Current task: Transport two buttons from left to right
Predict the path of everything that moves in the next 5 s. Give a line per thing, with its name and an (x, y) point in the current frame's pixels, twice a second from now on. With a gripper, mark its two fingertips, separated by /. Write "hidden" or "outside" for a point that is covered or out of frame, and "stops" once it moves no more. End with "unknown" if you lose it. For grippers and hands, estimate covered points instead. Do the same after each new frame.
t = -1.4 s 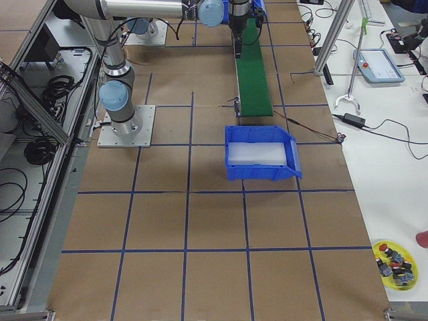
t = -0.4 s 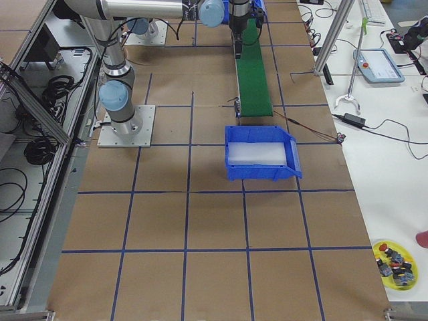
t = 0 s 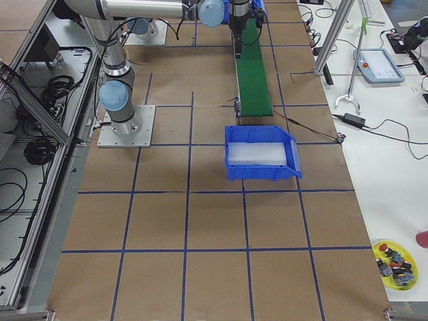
robot's left gripper: outside/(225, 0) outside outside outside outside outside (228, 1)/(229, 7) (226, 8)/(226, 14) (226, 9)/(226, 14) (228, 4)/(229, 7) outside

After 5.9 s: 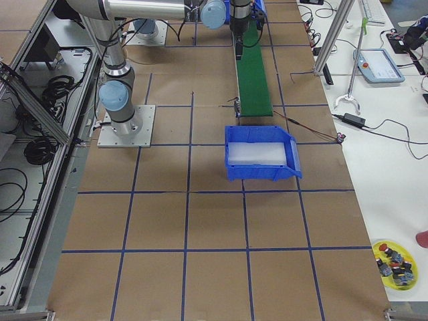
yellow-capped push button: hidden hidden hidden (249, 26) (249, 28) (249, 30) (249, 32) (250, 34) (250, 37) (250, 38) (251, 40)
robot's left gripper: (244, 2)/(244, 5) (243, 17)/(243, 21) (244, 26)/(244, 30) (246, 24)/(246, 29) (247, 11)/(248, 19) (249, 1)/(250, 9) outside outside outside outside/(244, 5) (244, 4)/(244, 10)

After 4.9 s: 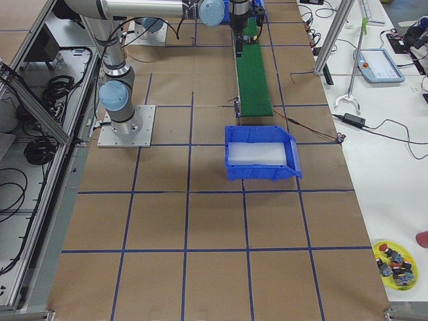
yellow-capped push button: (251, 40) (251, 42) (251, 44) (252, 46) (252, 49) (252, 51) (252, 53) (253, 56) (253, 58) (254, 60) (254, 63)
robot's left gripper: (244, 3)/(244, 10) (244, 5)/(244, 11) (245, 5)/(245, 8) outside outside outside outside outside/(248, 3) (245, 6)/(245, 10) (244, 13)/(244, 17) (244, 19)/(244, 22)

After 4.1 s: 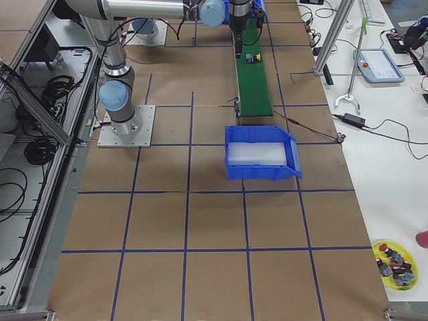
yellow-capped push button: (253, 58) (254, 60) (254, 63) (254, 65) (255, 68) (256, 71) (256, 73) (257, 76) (257, 79) (257, 82) (257, 84)
robot's left gripper: (245, 7)/(245, 10) (244, 14)/(244, 18) (244, 19)/(244, 22) (244, 19)/(245, 23) (245, 15)/(246, 21) (245, 3)/(247, 11) outside/(240, 2) outside/(231, 1) stops
robot's right gripper: (237, 45)/(238, 58) (237, 45)/(238, 58) (237, 45)/(238, 58) (237, 45)/(238, 58) (237, 45)/(238, 58) (238, 46)/(238, 59) (247, 50)/(248, 63) (256, 59)/(257, 72) (264, 65)/(265, 78) (262, 71)/(263, 84) (260, 76)/(261, 89)

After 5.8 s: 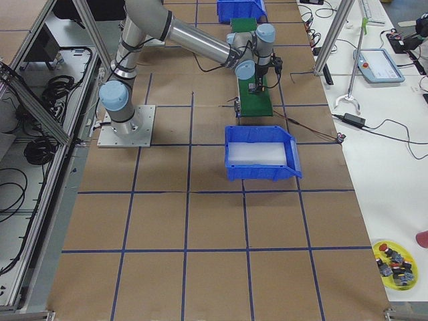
yellow-capped push button: (257, 88) (262, 87) (265, 105) (261, 130) (252, 142) (243, 154) stops
red-capped push button: hidden hidden hidden (248, 46) (248, 48) (248, 50) (249, 52) (249, 54) (249, 57) (249, 59) (250, 61)
robot's right gripper: (256, 87)/(257, 93) (262, 87)/(263, 92) (268, 100)/(270, 106) (261, 134)/(262, 142) (249, 147)/(250, 154) (244, 152)/(245, 160) (243, 150)/(245, 162) (248, 146)/(250, 163) (260, 127)/(261, 144) (252, 78)/(249, 92) (246, 54)/(243, 68)

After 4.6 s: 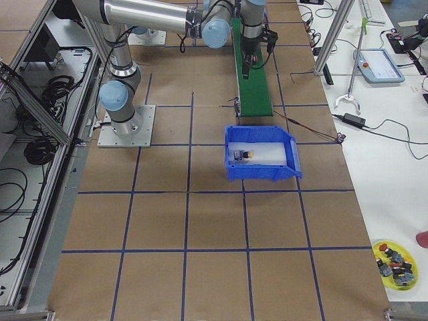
red-capped push button: (249, 60) (250, 62) (251, 65) (251, 67) (251, 69) (252, 72) (252, 75) (252, 78) (253, 80) (253, 83) (253, 85)
robot's right gripper: (250, 66)/(246, 80) (246, 54)/(243, 67) (246, 54)/(243, 67) (246, 55)/(243, 68) (247, 56)/(245, 69) (256, 62)/(254, 75) (257, 67)/(255, 80) (259, 71)/(257, 84) (261, 74)/(259, 87) stops

